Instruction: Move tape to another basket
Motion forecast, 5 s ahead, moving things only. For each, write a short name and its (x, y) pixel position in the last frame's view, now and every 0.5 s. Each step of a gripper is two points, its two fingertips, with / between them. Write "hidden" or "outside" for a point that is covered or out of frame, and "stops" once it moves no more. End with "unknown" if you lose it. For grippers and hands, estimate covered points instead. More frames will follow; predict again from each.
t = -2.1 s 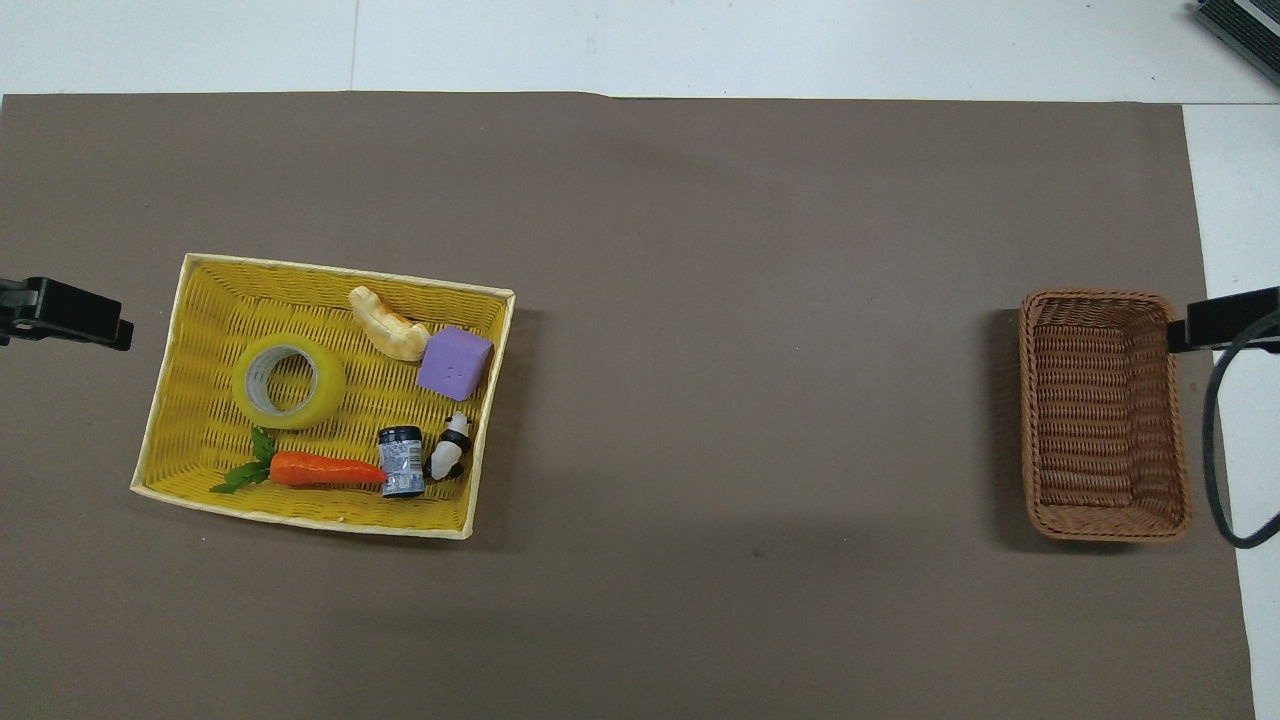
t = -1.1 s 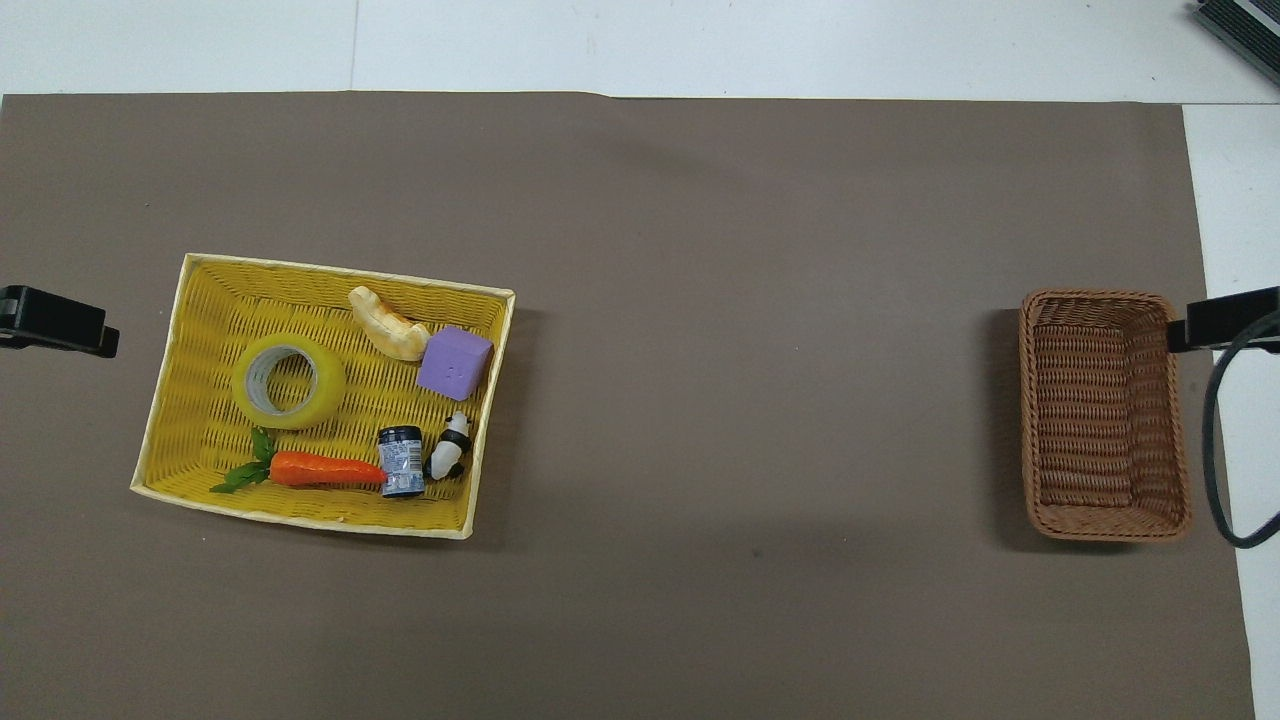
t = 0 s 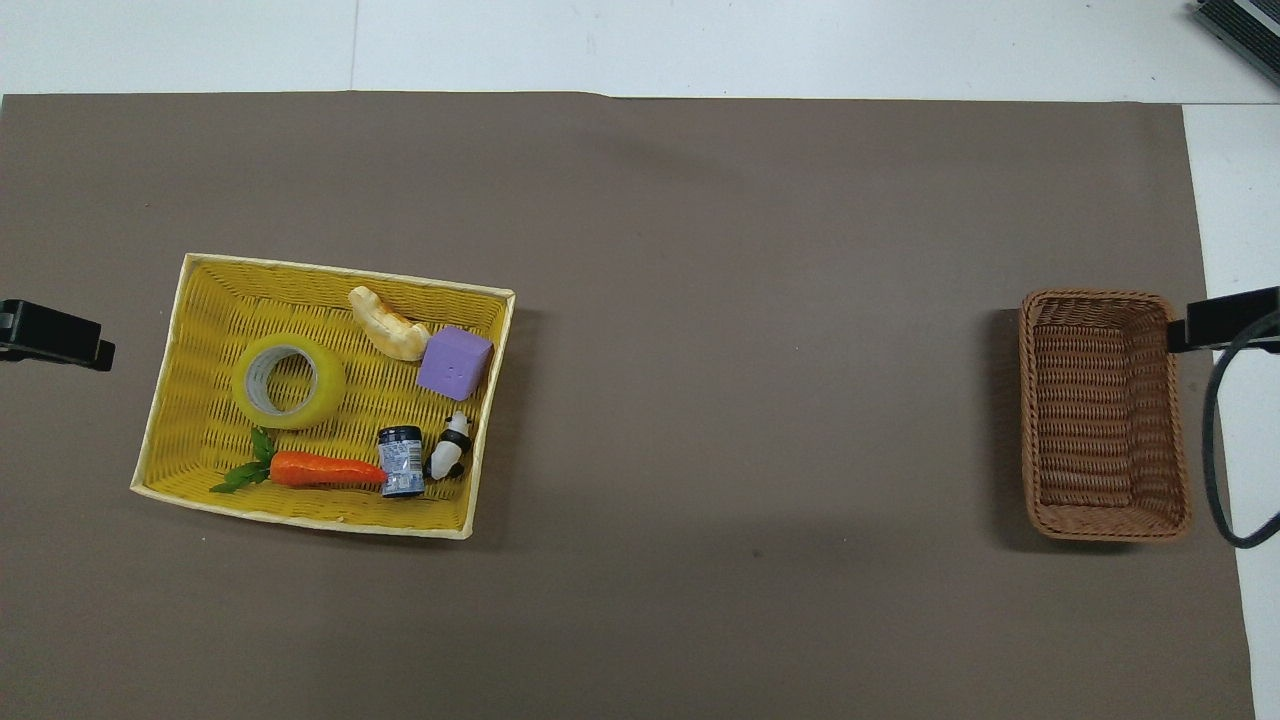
yellow tape roll: (288, 380) (288, 380) (288, 380) (288, 380) (288, 380) (278, 374) (239, 345) (195, 338) (299, 339) (461, 380) (596, 400)
robot's left gripper: (98, 355)/outside (123, 358)/(19, 349) (198, 354)/(110, 345) (257, 351)/(182, 343) (269, 381)/(233, 376) (250, 372)/(233, 370) (210, 342)/(192, 340) (146, 337)/(124, 336) (263, 340)/(241, 341) (427, 380)/(408, 381) (581, 404)/(564, 405)
robot's right gripper: outside/(1177, 337) outside/(1177, 337) outside/(1177, 337) outside/(1177, 337) outside/(1177, 337) outside/(1181, 361) outside/(1184, 375) (1218, 361)/(1110, 357) (968, 340)/(878, 325) (786, 349)/(708, 315) (697, 366)/(627, 313)

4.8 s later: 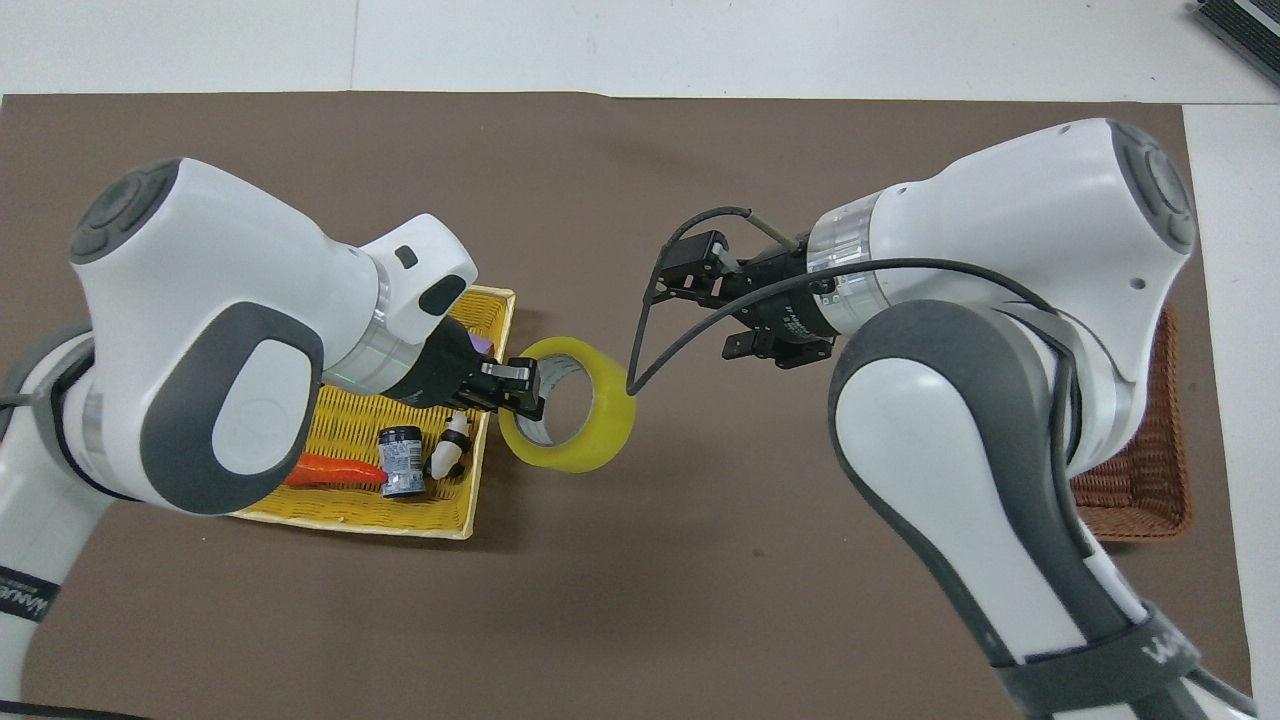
yellow tape roll: (568, 404) (641, 394) (662, 385) (659, 379) (663, 377) (664, 376) (663, 370) (672, 370) (820, 347) (1015, 375) (1096, 400)
robot's left gripper: (534, 404)/(516, 405) (616, 397)/(598, 399) (634, 389)/(617, 392) (626, 382)/(609, 386) (631, 381)/(614, 385) (633, 383)/(616, 387) (637, 361)/(576, 380) (470, 307)/(411, 343) (296, 309)/(217, 327) (169, 337)/(65, 333) (121, 348)/(6, 344)
robot's right gripper: (723, 346)/(651, 297) (704, 398)/(631, 350) (744, 406)/(674, 361) (740, 410)/(668, 365) (721, 418)/(648, 376) (691, 420)/(653, 397) (678, 406)/(669, 400) (680, 402)/(680, 402) (816, 366)/(816, 366) (1033, 393)/(1033, 393) (1115, 414)/(1115, 414)

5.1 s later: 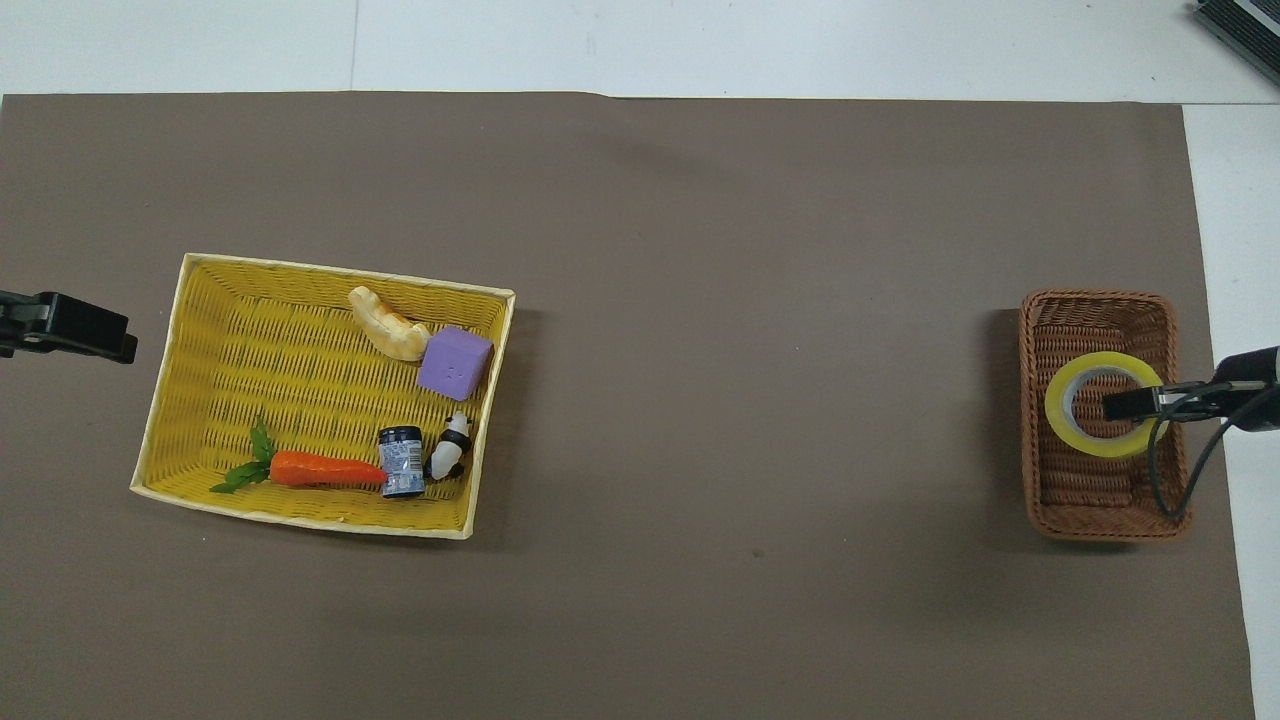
robot's right gripper: (1114, 414)/(1114, 414) (1102, 408)/(1102, 408) (1125, 411)/(1089, 411) (1156, 372)/(1099, 373) (1123, 311)/(1054, 313) (1089, 310)/(1003, 298) (1218, 352)/(1109, 331) outside/(1200, 351) outside/(1181, 392) outside/(1179, 394) outside/(1195, 374)

